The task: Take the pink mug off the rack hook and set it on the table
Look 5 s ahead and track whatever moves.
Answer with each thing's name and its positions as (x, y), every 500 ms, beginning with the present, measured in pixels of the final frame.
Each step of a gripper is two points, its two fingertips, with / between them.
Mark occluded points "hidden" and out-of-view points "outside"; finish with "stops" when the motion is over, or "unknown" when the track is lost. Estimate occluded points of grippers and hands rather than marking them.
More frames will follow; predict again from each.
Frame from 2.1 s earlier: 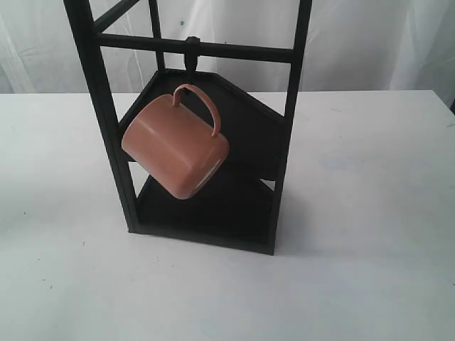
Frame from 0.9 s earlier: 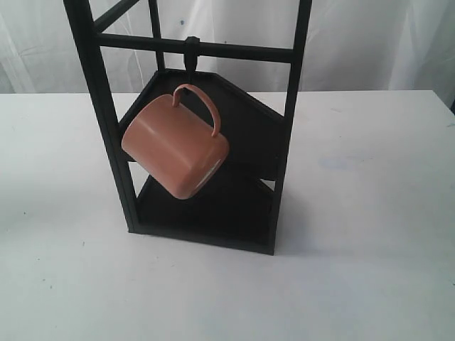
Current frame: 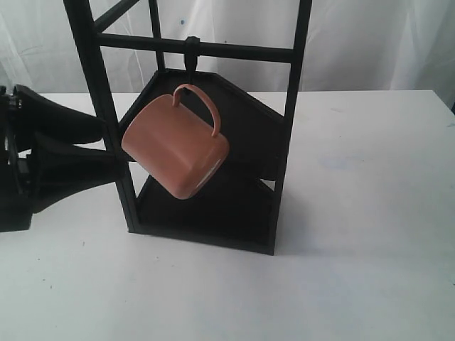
pink mug: (176, 144) (177, 144) (178, 143) (179, 144) (180, 144) (182, 146) (181, 147) (179, 146) (182, 147) (186, 148) (186, 147)
robot's left gripper: (102, 130)/(129, 162) (114, 124)/(142, 154) (133, 128)/(158, 154) (142, 128)/(165, 153) (119, 105)/(149, 131) (156, 129)/(177, 151) (159, 130)/(178, 152) (167, 134)/(187, 148) (179, 144)/(201, 163) (183, 149)/(205, 168) (187, 145)/(210, 163)

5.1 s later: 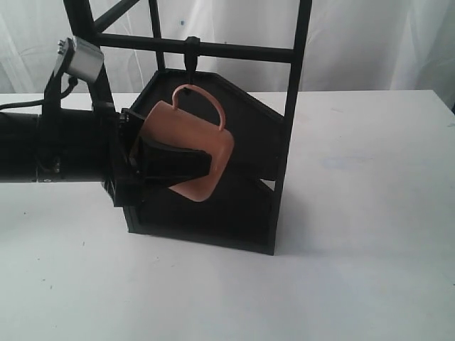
pink mug: (186, 147) (190, 148) (186, 145) (188, 142) (195, 132) (196, 132) (177, 173) (157, 268) (194, 279) (216, 272) (215, 266)
black shelf rack with hook: (200, 131) (200, 131) (201, 130) (203, 130) (207, 129) stops
robot's left gripper: (188, 147)/(211, 164) (194, 153)/(217, 168) (202, 156)/(214, 165) (204, 155)/(216, 165) (208, 148)/(219, 160) (213, 131)/(224, 143) (194, 177)/(197, 205) (146, 293)/(142, 332) (227, 289)/(232, 323) (234, 284)/(240, 316) (232, 288)/(238, 319)

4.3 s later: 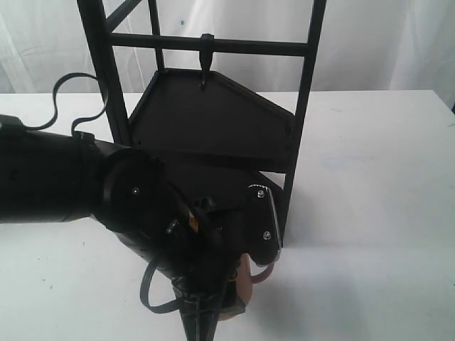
pink mug: (217, 274) (215, 268) (214, 263) (213, 260) (212, 258) stops
robot's left gripper: (234, 283)/(239, 316) (233, 284)/(239, 315) (233, 283)/(239, 313) (226, 271)/(231, 300) (226, 267)/(231, 295) (226, 267)/(231, 296) (224, 265)/(230, 304) (224, 252)/(234, 299) (225, 233)/(238, 287) (215, 226)/(228, 284) (194, 209)/(208, 276)

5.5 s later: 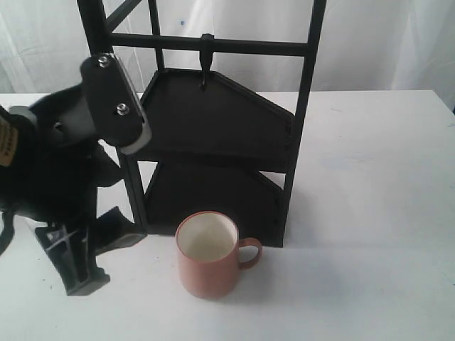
robot's left gripper: (118, 179)/(147, 236) (60, 174)/(73, 185) outside outside (12, 114)/(15, 117) outside outside outside stops

